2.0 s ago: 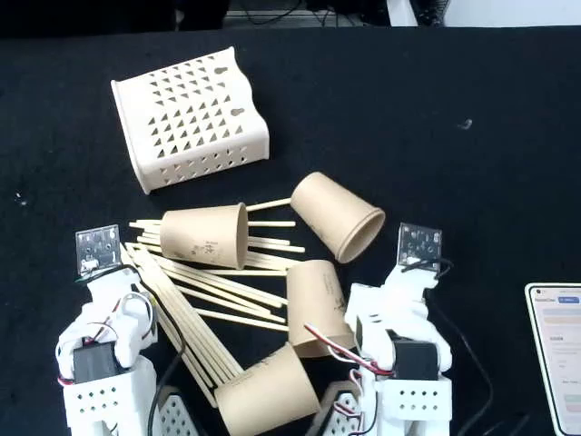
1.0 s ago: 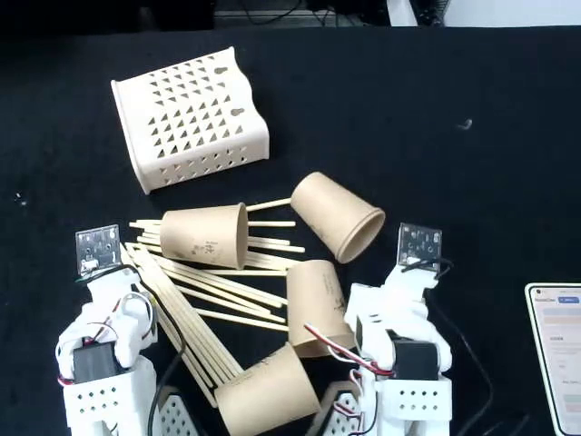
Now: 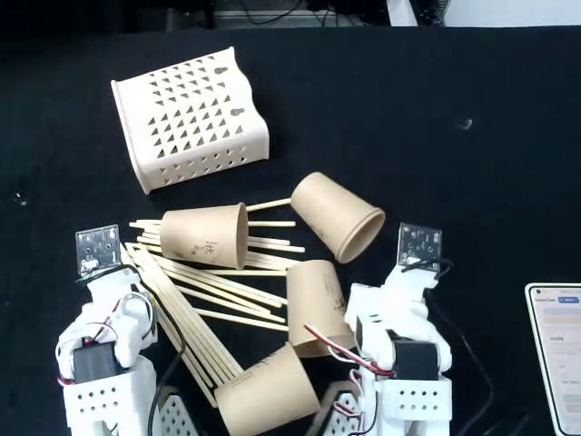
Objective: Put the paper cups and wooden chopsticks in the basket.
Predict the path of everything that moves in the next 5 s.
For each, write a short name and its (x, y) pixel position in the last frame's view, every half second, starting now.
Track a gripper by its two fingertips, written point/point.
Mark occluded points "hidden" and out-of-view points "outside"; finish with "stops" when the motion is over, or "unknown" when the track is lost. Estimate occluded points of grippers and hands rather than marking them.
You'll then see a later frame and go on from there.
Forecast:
beige perforated basket: (191, 120) (191, 120) (191, 120) (191, 120) (191, 120) (183, 118) (137, 110) (73, 116) (73, 116) (73, 116) (91, 115)
left gripper: (145, 304)/(151, 301) (145, 304)/(151, 301) (42, 235)/(44, 230) (18, 177)/(24, 172) (79, 131)/(93, 139) (106, 114)/(120, 116) (60, 129)/(68, 134) (3, 134)/(11, 145) (20, 116)/(30, 127) (36, 98)/(49, 110) (62, 113)/(69, 116)
right gripper: (379, 304)/(389, 306) (381, 289)/(392, 291) (401, 209)/(425, 210) (433, 161)/(477, 155) (373, 180)/(410, 175) (345, 213)/(373, 207) (331, 220)/(360, 213) stops

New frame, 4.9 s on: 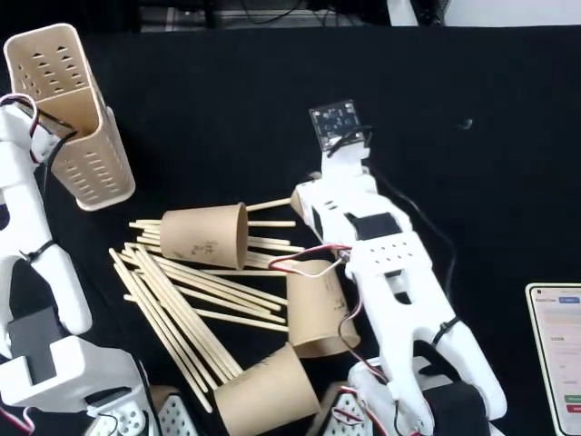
beige perforated basket: (70, 117) (175, 107) (166, 109) (169, 125) (171, 140) (172, 150) stops
brown paper cup: (338, 216) (338, 216) (338, 216) (338, 216) (338, 216) (338, 216) (338, 216) (335, 213) (320, 196) (305, 179) (271, 160)
brown paper cup: (320, 309) (320, 309) (320, 309) (320, 309) (320, 309) (320, 309) (320, 309) (320, 310) (323, 317) (325, 324) (325, 324)
left gripper: (44, 114)/(51, 116) (133, 111)/(142, 113) (130, 106)/(141, 109) (118, 114)/(130, 115) (107, 121)/(120, 122) (92, 119)/(111, 122) (76, 103)/(94, 120) (61, 152)/(72, 164) (68, 188)/(80, 196) (74, 223)/(89, 227) (76, 226)/(89, 227)
right gripper: (331, 222)/(360, 214) (331, 222)/(360, 214) (331, 222)/(360, 214) (340, 219)/(368, 212) (349, 216)/(376, 210) (365, 219)/(392, 207) (365, 232)/(389, 210) (357, 224)/(373, 209) (343, 201)/(356, 190) (329, 177)/(340, 171) (305, 163)/(323, 154)

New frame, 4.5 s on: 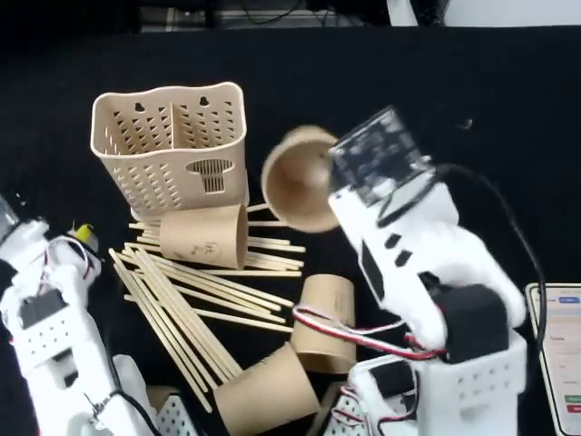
brown paper cup: (305, 179) (271, 160) (238, 142) (204, 124) stops
brown paper cup: (205, 236) (205, 236) (205, 236) (205, 236) (205, 236) (204, 235) (217, 224) (320, 187) (333, 128) (246, 81) (220, 88)
right gripper: (329, 177)/(340, 171) (305, 163)/(323, 154) (282, 150)/(307, 137) (259, 136)/(290, 120) (237, 241)/(261, 221) (223, 252)/(245, 231) (245, 234)/(255, 223) (341, 197)/(352, 187) (353, 145)/(364, 135) (265, 104)/(275, 92) (233, 104)/(241, 93)

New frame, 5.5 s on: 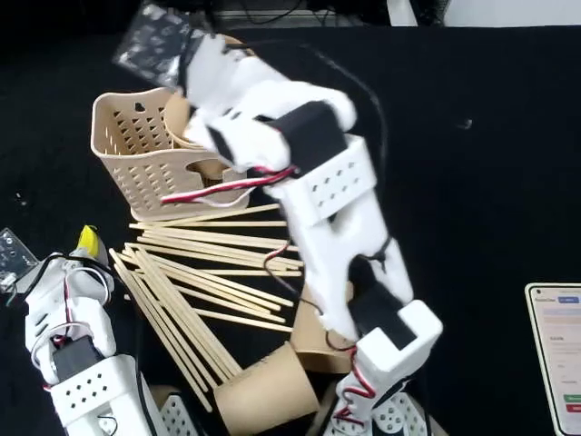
brown paper cup: (210, 86) (202, 107) (202, 117) stops
brown paper cup: (325, 324) (325, 324) (325, 324) (325, 324) (325, 324) (325, 324) (331, 308) (340, 266) (273, 136) (207, 100) (197, 103)
brown paper cup: (267, 393) (267, 393) (267, 393) (267, 393) (267, 393) (267, 393) (267, 393) (271, 404) stops
right gripper: (216, 102)/(229, 87) (180, 127)/(209, 94) (265, 168)/(292, 141) (290, 331)/(302, 296) (306, 367)/(311, 334) (317, 358)/(321, 338) (340, 318)/(345, 307) (358, 261)/(366, 253) (296, 114)/(308, 107) (232, 78)/(244, 73) (258, 134)/(273, 121)

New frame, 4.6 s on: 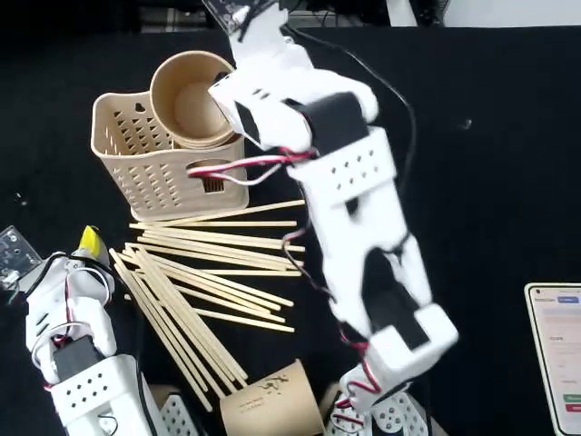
brown paper cup: (195, 99) (198, 104) (200, 110) stops
brown paper cup: (272, 406) (272, 406) (272, 406) (267, 408) (260, 410) (251, 391) (242, 358) (278, 299) (326, 233) (324, 173) (250, 121)
left gripper: (86, 228)/(93, 227) (86, 228)/(93, 227) (86, 228)/(93, 227) (79, 228)/(87, 227) (71, 228)/(79, 228) stops
right gripper: (221, 78)/(232, 73) (267, 148)/(284, 133) (313, 218)/(335, 192) (311, 293)/(321, 269) (298, 369)/(292, 349) (281, 385)/(273, 369) (262, 361)/(261, 348) (298, 299)/(301, 288) (347, 227)/(355, 219) (347, 161)/(359, 155) (276, 105)/(288, 99)

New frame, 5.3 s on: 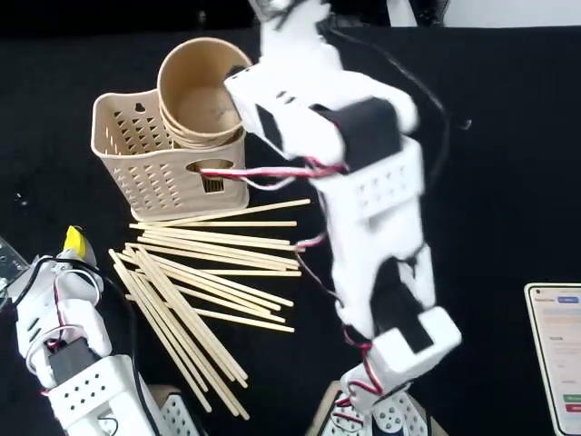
brown paper cup: (206, 90) (195, 82) (192, 94) (199, 105) stops
bunch of wooden chopsticks: (177, 331) (177, 331) (177, 331) (177, 331) (177, 331) (176, 332) (173, 336) (170, 341) stops
wooden chopstick: (193, 312) (193, 312) (193, 312) (193, 312) (193, 312) (194, 309) (198, 293) (203, 276) (216, 264) (239, 260) (240, 262)
left gripper: (69, 227)/(77, 227) (69, 227)/(77, 227) (69, 227)/(77, 227) (69, 227)/(77, 227) (48, 234)/(56, 233) (32, 239)/(40, 237) (30, 240)/(38, 238) (29, 240)/(37, 238) (28, 241)/(36, 239) (21, 243)/(28, 240) (0, 250)/(3, 246)
right gripper: (233, 71)/(246, 65) (219, 62)/(231, 55) (212, 85)/(225, 78) (222, 100)/(249, 85) (216, 222)/(243, 198) (212, 317)/(238, 288) (218, 306)/(236, 285) (223, 294)/(235, 282) (232, 285)/(241, 273) (228, 301)/(243, 277) (187, 366)/(202, 339)

